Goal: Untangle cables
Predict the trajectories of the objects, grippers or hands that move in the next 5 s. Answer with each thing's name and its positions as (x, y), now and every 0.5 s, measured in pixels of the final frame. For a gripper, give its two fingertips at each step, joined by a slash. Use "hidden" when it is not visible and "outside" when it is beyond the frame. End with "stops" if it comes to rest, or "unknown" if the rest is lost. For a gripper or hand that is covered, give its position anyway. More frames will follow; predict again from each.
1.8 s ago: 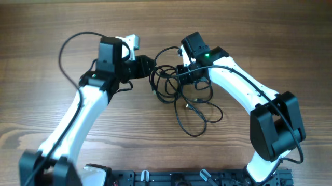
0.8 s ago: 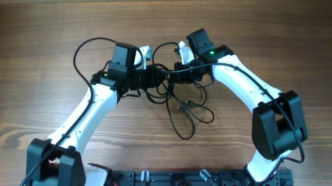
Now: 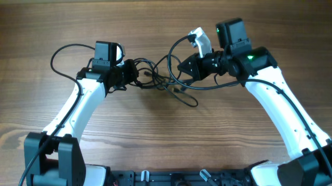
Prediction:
tangled black cables: (164, 81) (175, 72) (180, 66) (184, 79) (188, 79) (179, 82) (158, 99) (169, 83) (190, 83) (172, 81) (166, 78)
robot's left gripper: (137, 72)/(137, 72) (132, 75)/(132, 75) (127, 72)/(131, 71) (147, 60)/(161, 62) (171, 64)/(181, 69) (160, 59)/(160, 59) (134, 51)/(134, 51) (133, 50)/(133, 50) (131, 44)/(131, 44) (122, 28)/(122, 28) (108, 25)/(108, 25)
robot's right gripper: (180, 67)/(180, 67) (238, 47)/(239, 48) (214, 30)/(214, 30) (200, 45)/(200, 45) (200, 48)/(200, 48) (213, 50)/(213, 50) (196, 58)/(196, 58) (195, 34)/(195, 34) (201, 36)/(201, 36) (192, 42)/(202, 42) (197, 43)/(222, 45)

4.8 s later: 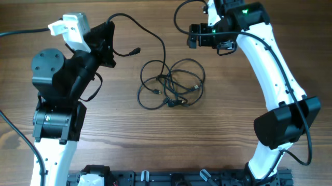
tangled black cables: (168, 79) (162, 78) (157, 77) (155, 76) (155, 76) (155, 61) (155, 60) (135, 66) (138, 68) (161, 75) (164, 79)
robot's left gripper: (111, 23)/(111, 23) (112, 28)/(112, 28) (78, 11)/(78, 11) (80, 14)/(80, 14) (82, 18)/(82, 18) (79, 23)/(79, 23) (78, 27)/(78, 27) (79, 28)/(79, 28) (81, 31)/(82, 31) (96, 44)/(96, 44) (126, 52)/(126, 52)
robot's right gripper: (190, 43)/(215, 44) (196, 48)/(219, 47) (178, 52)/(198, 47) (153, 63)/(170, 57) (162, 74)/(166, 70) (171, 49)/(171, 49) (175, 56)/(175, 56) (136, 41)/(136, 41) (158, 60)/(158, 60) (186, 61)/(186, 61) (160, 48)/(161, 48)

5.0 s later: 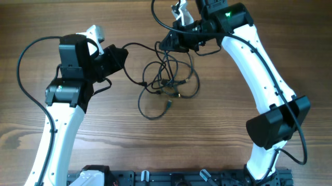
tangled black cables: (164, 79) (160, 79) (156, 79) (154, 76) (152, 73) (151, 70) (149, 69) (147, 71) stops
robot's left gripper: (126, 52)/(126, 52) (118, 48)/(118, 48) (121, 48)/(121, 48) (122, 46)/(122, 46) (120, 46)/(120, 46) (126, 42)/(126, 42) (119, 30)/(119, 30) (124, 22)/(124, 22) (120, 28)/(121, 28) (135, 35)/(135, 35) (138, 39)/(138, 39)
robot's right gripper: (160, 48)/(161, 48) (173, 62)/(173, 62) (152, 54)/(152, 54) (151, 52)/(152, 52) (146, 52)/(146, 52) (149, 33)/(149, 33) (135, 38)/(136, 39) (123, 39)/(129, 40) (134, 45)/(156, 47) (139, 46)/(153, 39) (140, 37)/(146, 32)

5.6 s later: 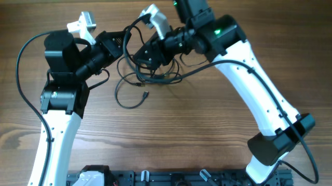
tangled black cables: (148, 72) (148, 72) (151, 72) (153, 71) (154, 71) (155, 70) (140, 63) (135, 54) (171, 60) (189, 67) (192, 69)
robot's left gripper: (129, 33)/(129, 33) (129, 33)/(129, 33) (128, 35)/(130, 32) (128, 57)/(134, 54) (158, 90)/(167, 84) (168, 82)/(168, 82) (127, 49)/(127, 49) (83, 53)/(83, 53) (82, 60)/(94, 52) (143, 43)/(160, 50) (198, 45)/(213, 58)
robot's right gripper: (133, 60)/(140, 53) (129, 58)/(134, 52) (129, 54)/(129, 54) (171, 34)/(171, 34) (175, 33)/(175, 33) (176, 34)/(176, 34) (190, 34)/(190, 34) (207, 31)/(207, 31) outside (233, 2)/(234, 2) (232, 9)/(232, 8)

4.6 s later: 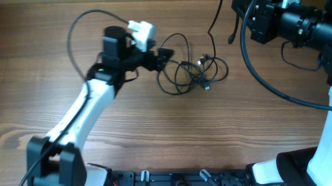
tangled black cables: (192, 69) (192, 69) (192, 69) (193, 68) (183, 77) (153, 97) (158, 78) (149, 75) (151, 75) (153, 73) (156, 71)
robot's left gripper: (159, 43)/(175, 52) (200, 43)/(215, 56) (208, 29)/(220, 39) (208, 25)/(208, 25) (180, 24)/(180, 24) (155, 36)/(155, 36) outside outside outside outside outside
robot's right gripper: (233, 4)/(233, 4) (232, 10)/(232, 10) (229, 16)/(230, 16) (229, 21)/(229, 21) (230, 13)/(230, 13) (203, 23)/(203, 23) (178, 42)/(192, 35) (153, 51)/(162, 37) (132, 49)/(136, 37) (123, 45)/(126, 38) (132, 27)/(132, 27)

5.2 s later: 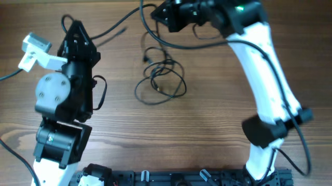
tangled black cables: (157, 70) (189, 90) (190, 116) (177, 111) (173, 108) (173, 108) (173, 108) (166, 92) (164, 66) (168, 44) (167, 41)
robot's left gripper: (77, 23)/(77, 23) (87, 47)/(87, 47) (86, 35)/(86, 35) (57, 3)/(57, 3) (62, 20)/(62, 20) (70, 27)/(70, 27) (73, 23)/(73, 23) (75, 26)/(75, 26) (82, 41)/(82, 41) stops
robot's right gripper: (156, 14)/(156, 14) outside (195, 27)/(211, 21) (175, 46)/(187, 38) (164, 63)/(173, 57) (159, 76)/(166, 71) (153, 85)/(160, 79) (160, 82)/(161, 82) outside outside (176, 11)/(177, 11)

